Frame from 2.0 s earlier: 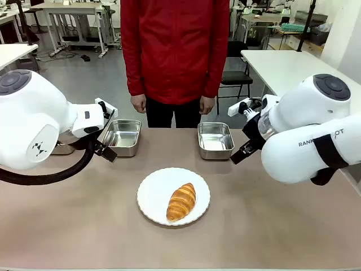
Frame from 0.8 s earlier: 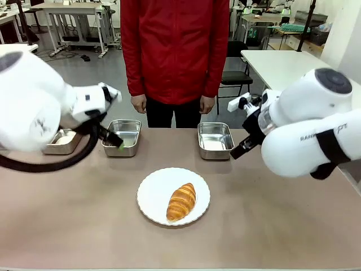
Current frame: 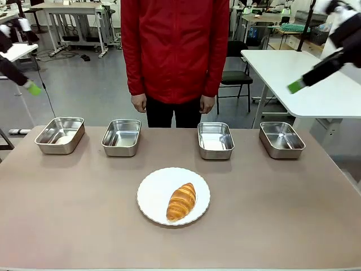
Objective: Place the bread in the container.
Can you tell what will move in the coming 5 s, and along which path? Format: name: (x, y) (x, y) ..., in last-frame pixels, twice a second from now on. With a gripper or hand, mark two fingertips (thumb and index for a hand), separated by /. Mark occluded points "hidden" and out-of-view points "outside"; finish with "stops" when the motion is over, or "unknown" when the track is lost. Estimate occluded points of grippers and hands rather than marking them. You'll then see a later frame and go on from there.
robot's left gripper: (41, 95)/(34, 87) (28, 97)/(25, 87) (10, 86)/(8, 78) outside outside outside stops
robot's right gripper: (301, 82)/(287, 90) (320, 83)/(307, 91) (337, 74)/(325, 81) outside outside stops

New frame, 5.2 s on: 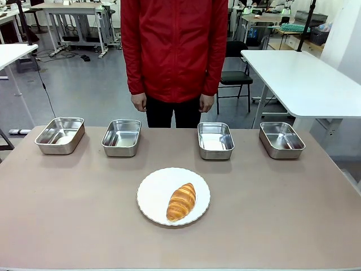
hand on the left: (144, 108)/(143, 111) (144, 108)/(143, 112) (144, 108)/(143, 111) (143, 108)/(142, 112) (143, 108)/(142, 112) (143, 109)/(142, 112) (143, 109)/(142, 112) (143, 109)/(142, 112) (143, 109)/(142, 112) (144, 109)/(143, 112) (126, 109)/(122, 115)

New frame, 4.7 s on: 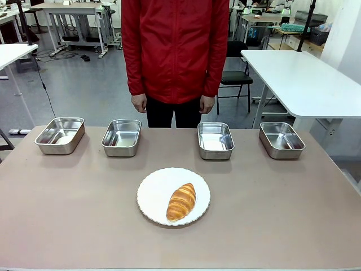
hand on the left: (144, 108)/(143, 112) (115, 110)/(107, 117) (92, 109)/(80, 116) (84, 110)/(70, 117) (85, 111)/(71, 117) stops
hand on the right: (201, 110)/(202, 113) (202, 110)/(202, 113) (202, 109)/(202, 112) (202, 108)/(202, 112) (205, 108)/(205, 112) (215, 107)/(215, 110) (220, 106)/(220, 110) (209, 109)/(209, 112) (202, 111)/(202, 114) stops
robot's left gripper: outside outside outside outside outside outside outside outside outside outside (12, 102)/(12, 90)

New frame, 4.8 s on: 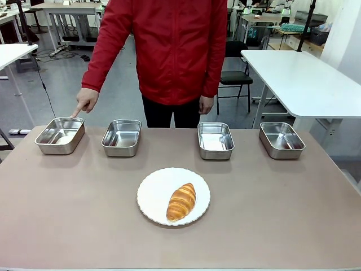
robot's left gripper: outside (72, 116)/(65, 107) (98, 125)/(87, 119) (112, 122)/(99, 115) (164, 129)/(143, 126) (195, 160)/(171, 158) (195, 159)/(170, 158) (200, 188)/(173, 183) (200, 203)/(172, 195) (197, 211)/(170, 201) (199, 213)/(178, 205)

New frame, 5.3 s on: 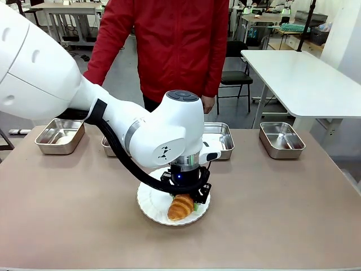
golden croissant: (182, 202) (182, 201) (178, 172) (87, 138) (62, 129) (55, 128) (43, 127) (45, 124) (50, 123) (56, 126) (59, 129)
robot's left gripper: (197, 212)/(181, 206) (196, 211)/(182, 205) (190, 177)/(176, 172) (103, 140)/(88, 136) (85, 136)/(71, 133) (59, 127)/(46, 125) (52, 131)/(40, 129) (56, 130)/(44, 128) (63, 126)/(52, 124) (74, 128)/(56, 126) (74, 128)/(55, 125)

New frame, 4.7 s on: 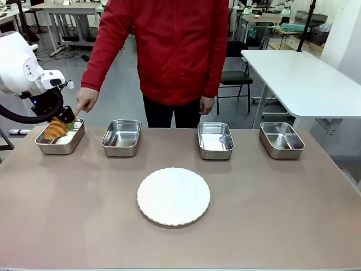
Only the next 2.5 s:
golden croissant: (58, 127) (60, 130) (62, 134) stops
hand on the left: (86, 111)/(72, 117) (87, 111)/(72, 114) (87, 110)/(73, 110) (100, 110)/(89, 110) (123, 111)/(116, 112) (145, 111)/(143, 115)
robot's left gripper: (72, 130)/(59, 128) (73, 127)/(54, 124) (74, 127)/(55, 124) (75, 123)/(55, 120) (74, 118)/(50, 112) (72, 136)/(44, 130)

